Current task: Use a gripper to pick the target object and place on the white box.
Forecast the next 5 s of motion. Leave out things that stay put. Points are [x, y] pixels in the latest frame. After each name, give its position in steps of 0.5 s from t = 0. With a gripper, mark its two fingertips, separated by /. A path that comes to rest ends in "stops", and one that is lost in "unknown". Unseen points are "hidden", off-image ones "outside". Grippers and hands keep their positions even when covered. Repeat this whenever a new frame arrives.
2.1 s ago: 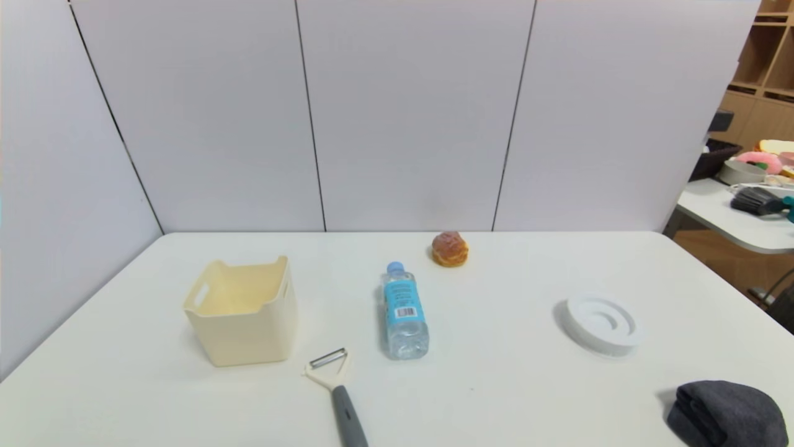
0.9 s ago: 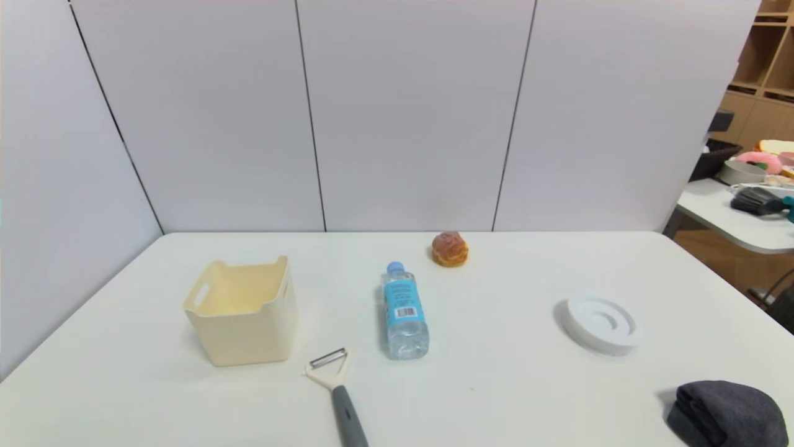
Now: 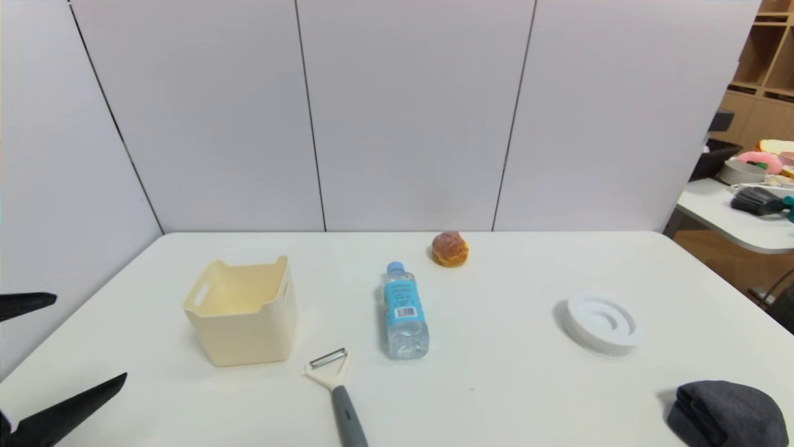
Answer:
robot's left gripper: [43, 289]/[113, 364] [224, 233]/[257, 308] [343, 237]/[370, 299] [413, 220]/[441, 269] [453, 215]/[483, 257] [458, 199]/[494, 230] [440, 208]/[477, 233] [435, 221]/[471, 243] [431, 227]/[467, 250] [432, 230]/[467, 252] [440, 235]/[459, 247]

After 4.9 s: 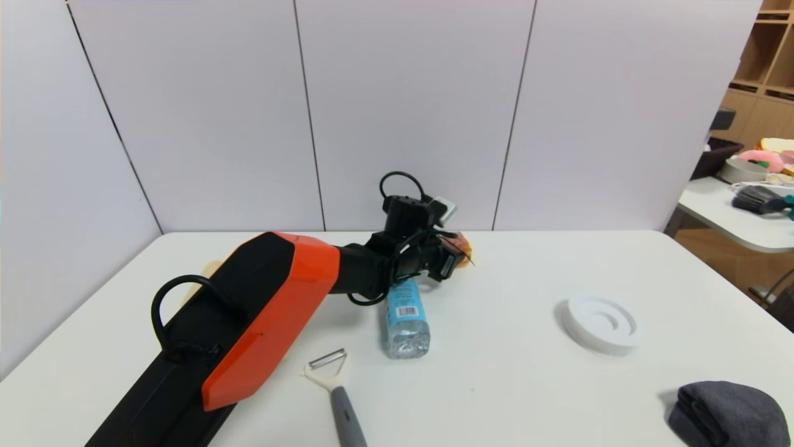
cream puff pastry: [453, 250] [454, 249] [448, 236] [391, 215] [290, 219] [239, 245] [237, 277] [249, 281] [254, 292] [262, 314] [262, 314]
robot's left gripper: [438, 234]/[460, 248] [446, 236]/[453, 240] [439, 221]/[446, 226] [393, 200]/[402, 206] [274, 189]/[284, 195] [201, 238]/[213, 243] [219, 259]/[230, 264] [228, 262]/[250, 272] [223, 250]/[264, 268] [211, 232]/[261, 253] [135, 199]/[205, 226]

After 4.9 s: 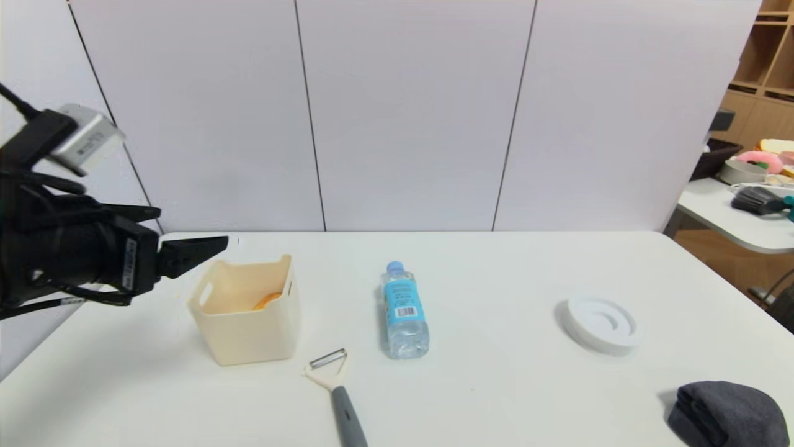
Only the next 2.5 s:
robot's left gripper: [152, 202]/[218, 228] outside/[46, 247] outside outside outside outside

